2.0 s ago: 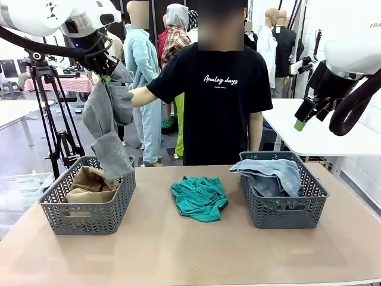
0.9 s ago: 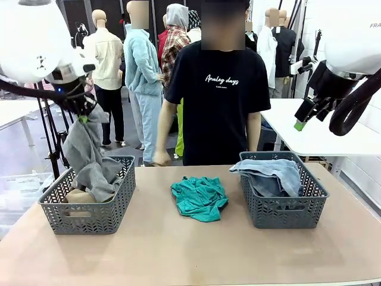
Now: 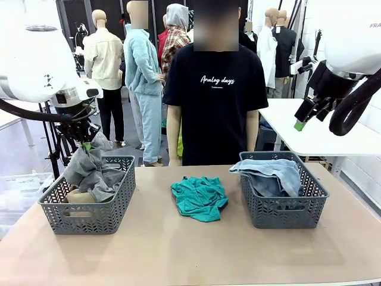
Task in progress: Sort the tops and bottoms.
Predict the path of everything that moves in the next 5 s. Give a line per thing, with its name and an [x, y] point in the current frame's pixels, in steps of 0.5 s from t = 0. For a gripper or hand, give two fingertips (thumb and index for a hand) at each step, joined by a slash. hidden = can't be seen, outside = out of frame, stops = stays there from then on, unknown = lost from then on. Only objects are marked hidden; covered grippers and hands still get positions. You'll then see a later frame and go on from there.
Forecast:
grey garment: [94, 170] [94, 175] stops
robot's left gripper: [88, 149]/[87, 149] [94, 167]/[93, 166] [97, 177]/[96, 176] [98, 167]/[88, 166] [102, 160]/[81, 159] [106, 157]/[82, 157] stops

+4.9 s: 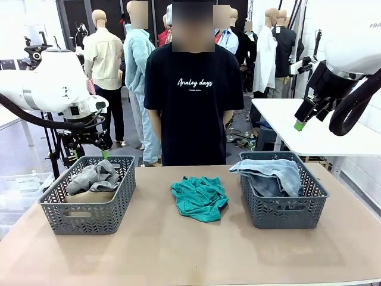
robot's left gripper: [106, 158]/[81, 157] [104, 160]/[80, 156] [100, 171]/[81, 160] [120, 168]/[103, 156] [129, 164]/[112, 153] stops
robot's right gripper: [317, 121]/[297, 129] [318, 121]/[297, 129] [317, 121]/[297, 129] [317, 121]/[297, 129] [317, 121]/[297, 129] [317, 121]/[297, 129] [280, 109]/[265, 118] [235, 131]/[224, 139] [226, 138]/[216, 145] [219, 148]/[209, 155] [207, 174]/[199, 182]

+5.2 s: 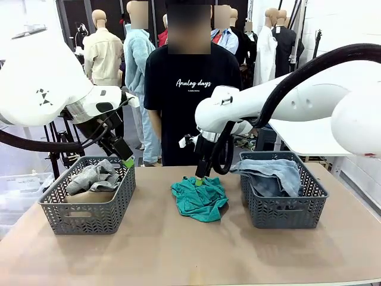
teal garment: [199, 198] [199, 198] [199, 198] [200, 199] [201, 200] [202, 191] [203, 166] [203, 143] [204, 138] stops
robot's right gripper: [205, 177]/[197, 186] [199, 185]/[192, 192] [199, 191]/[193, 199] [199, 192]/[195, 199] [199, 196]/[197, 199] [199, 189]/[198, 190] [205, 143]/[204, 144] [205, 115]/[204, 116] [208, 109]/[207, 110] stops

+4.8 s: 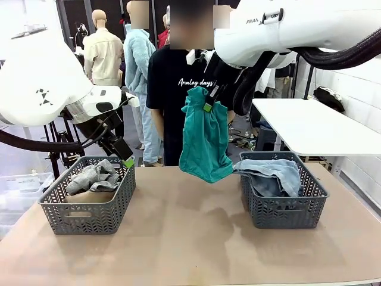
hand on the left: outside outside outside outside outside outside [177, 165]/[173, 169] [161, 169]/[163, 174] [125, 154]/[126, 164] [100, 126]/[103, 140] [94, 120]/[99, 135]

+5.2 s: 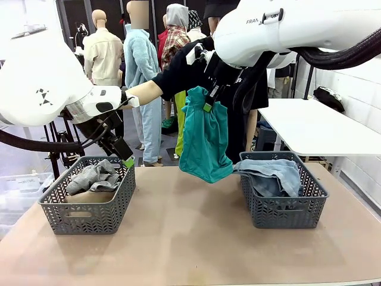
teal garment: [205, 138] [205, 138] [205, 138] [205, 138] [197, 139] [178, 134] [155, 127] [133, 125] [109, 133] [98, 149] [95, 161]
hand on the left: [93, 120]/[98, 135] [91, 122]/[97, 137] [89, 125]/[96, 140] [89, 126]/[96, 141] [91, 125]/[96, 141] [91, 125]/[96, 140] [90, 124]/[97, 139] [90, 123]/[97, 138] [98, 124]/[104, 138] [126, 138]/[130, 148] [168, 168]/[172, 175]
robot's left gripper: [130, 165]/[113, 153] [130, 165]/[113, 153] [107, 152]/[89, 141] [57, 134]/[38, 122] [48, 131]/[27, 120] stops
robot's right gripper: [207, 109]/[206, 110] [207, 109]/[206, 110] [207, 109]/[206, 110] [207, 109]/[206, 110] [203, 110]/[202, 111] [158, 100]/[157, 101] [144, 97]/[143, 99] [140, 94]/[139, 96] [108, 102]/[107, 104] [98, 128]/[97, 130] [94, 151]/[93, 152]

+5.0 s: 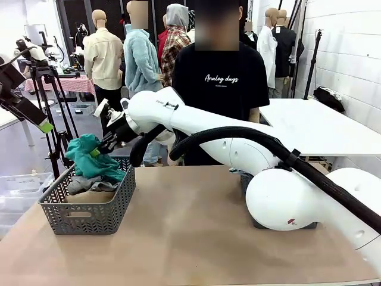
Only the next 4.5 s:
robot's right gripper: [94, 151]/[93, 152] [104, 169]/[103, 171] [109, 158]/[105, 166] [113, 128]/[106, 139] [114, 124]/[107, 134] stops

